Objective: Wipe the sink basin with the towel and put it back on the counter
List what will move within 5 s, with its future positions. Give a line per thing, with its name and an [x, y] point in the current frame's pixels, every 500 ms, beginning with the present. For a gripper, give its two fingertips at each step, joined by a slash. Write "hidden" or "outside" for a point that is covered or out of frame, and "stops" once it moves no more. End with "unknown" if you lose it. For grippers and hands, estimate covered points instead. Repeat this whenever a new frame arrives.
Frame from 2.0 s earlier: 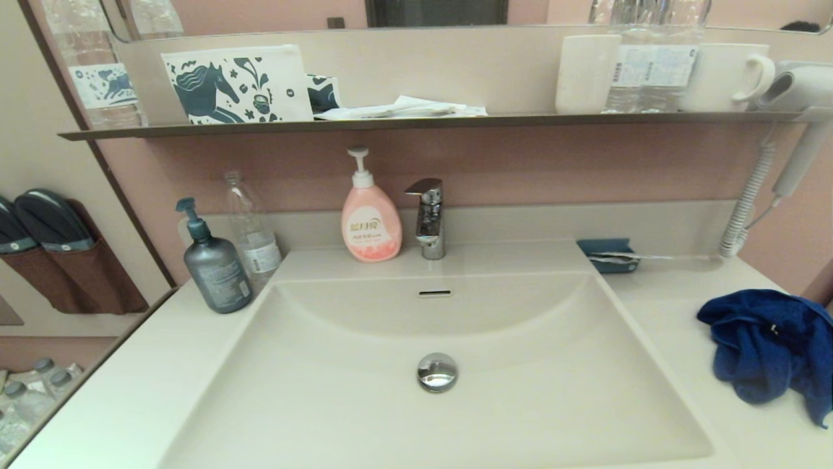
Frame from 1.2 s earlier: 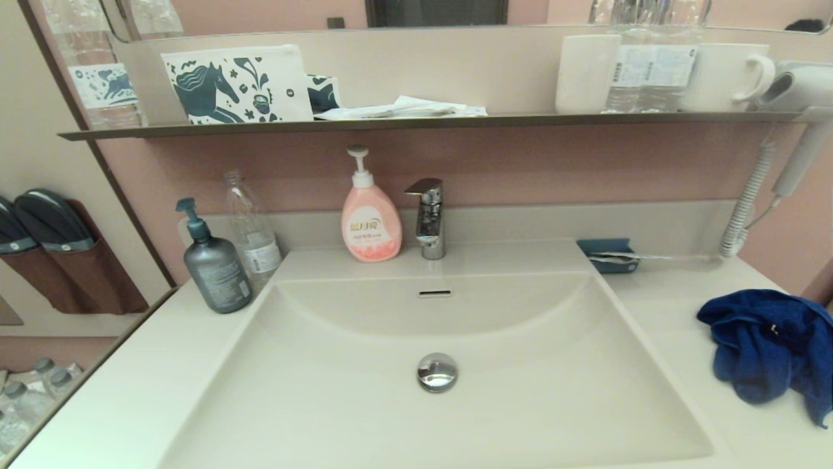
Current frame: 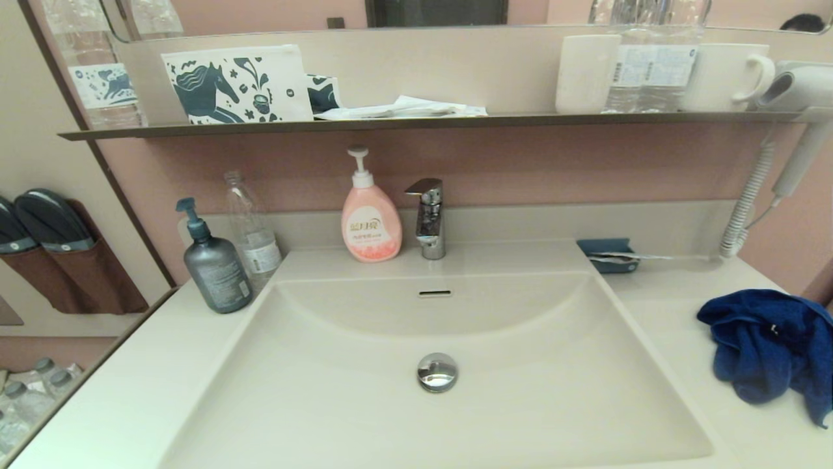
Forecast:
robot's left gripper: outside outside [51, 420]/[52, 420] [164, 299]/[165, 299] [271, 241]/[273, 241] [344, 224]/[345, 224] [402, 219]/[403, 219] [428, 215]/[429, 215] [433, 203]/[434, 204] [431, 189]/[432, 190] [430, 203]/[431, 203]

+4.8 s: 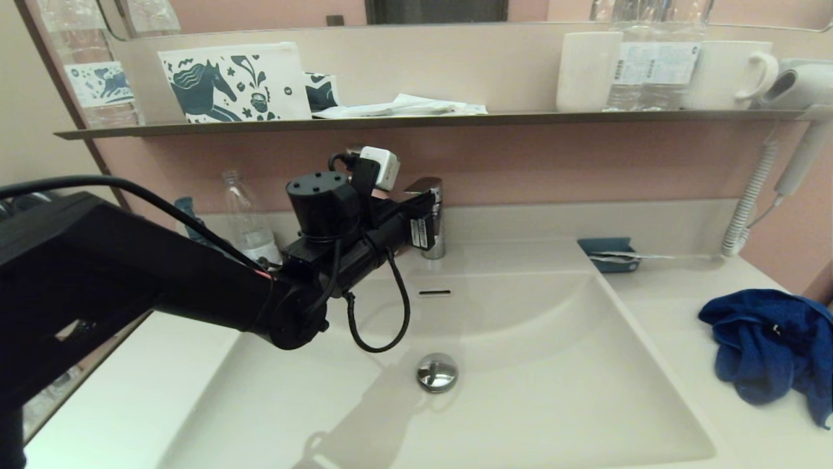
robot's left gripper: [431, 197]/[432, 197] [423, 202]/[424, 202] [419, 187]/[420, 187] [421, 177]/[422, 177] [423, 172]/[424, 173] [424, 177]/[425, 177] [424, 163]/[425, 164] [429, 162]/[430, 162] [429, 178]/[430, 179] [426, 192]/[427, 193] [395, 195]/[397, 196]

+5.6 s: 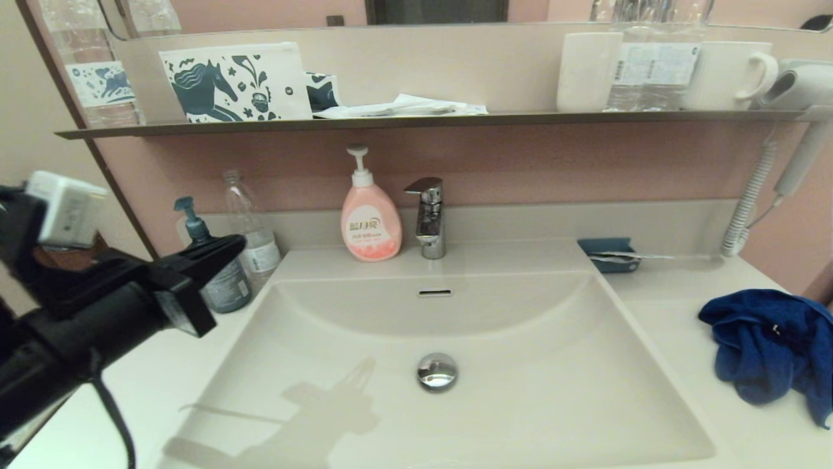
robot's left gripper: [244, 242]/[245, 242] [13, 297]/[15, 298] outside outside stops
robot's right gripper: outside outside outside outside outside outside outside outside outside outside [794, 327]/outside

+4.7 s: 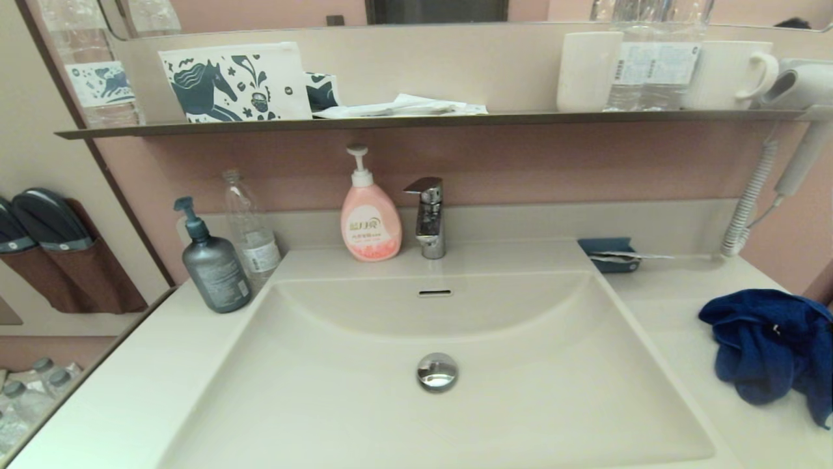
blue towel: [772, 347] [769, 344] [766, 342] [764, 339] [765, 335] [766, 332] [711, 318] [641, 303] [566, 352] [570, 400] [569, 419]
robot's right gripper: [823, 324]/outside [770, 331]/outside [750, 330]/[815, 322] [717, 326]/[774, 317] [726, 326]/[753, 321] [769, 310]/[770, 310] [759, 234]/[761, 234] [654, 229]/[656, 230] [559, 293]/[561, 293] [580, 349]/[582, 348] [586, 399]/[588, 399]

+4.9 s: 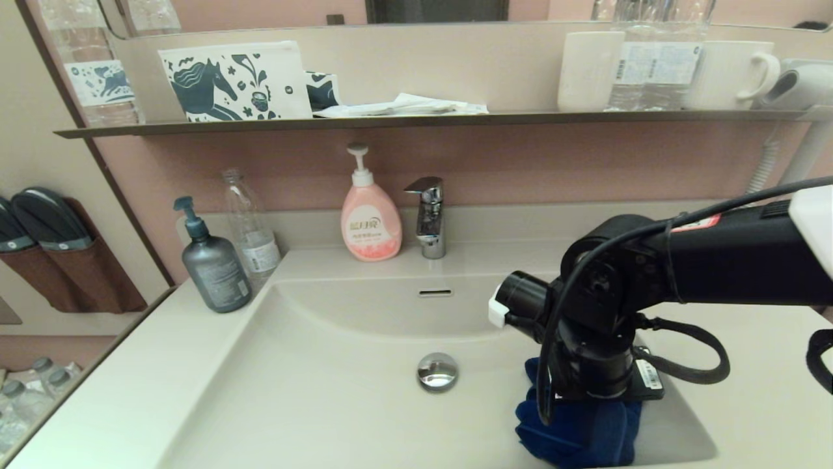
blue towel: [579, 414] [540, 431] [484, 430] [403, 423] [333, 416] [320, 390] [350, 364] [387, 358] [429, 355] [486, 359] [536, 389]
robot's right gripper: [595, 390]/[597, 390] [550, 425]/[552, 425] [490, 436]/[492, 436] [412, 421]/[413, 421] [345, 424]/[346, 423] [334, 372]/[335, 372] [371, 345]/[372, 344] [411, 342]/[412, 342] [468, 352]/[470, 352] [532, 360]/[533, 360] [586, 384]/[588, 384]

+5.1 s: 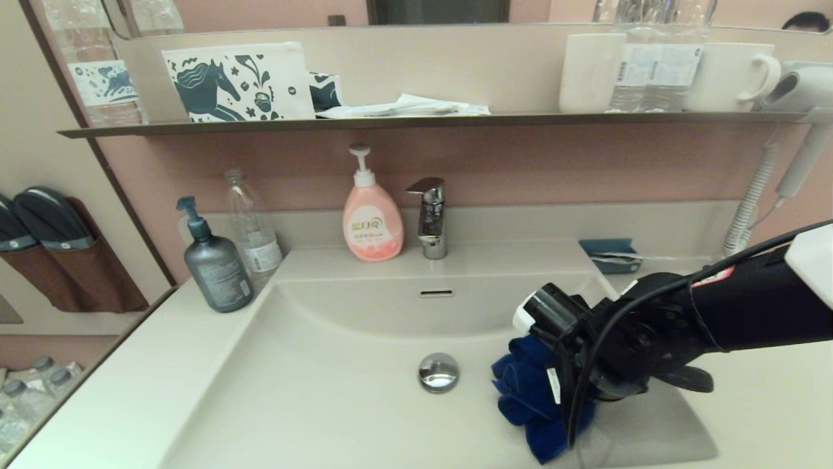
blue towel: [543, 395] [511, 425] [466, 415] [417, 394] [368, 374] [423, 352] [492, 340] [552, 361] [578, 397] [548, 415] [474, 412]
robot's right gripper: [593, 393]/[595, 393] [567, 453]/[568, 452] [440, 441]/[442, 440] [370, 392]/[372, 392] [394, 339]/[396, 339] [462, 326]/[464, 326] [538, 315]/[540, 315] [604, 336]/[605, 336] [659, 400]/[661, 399] [605, 445]/[607, 445] [511, 430]/[513, 429]

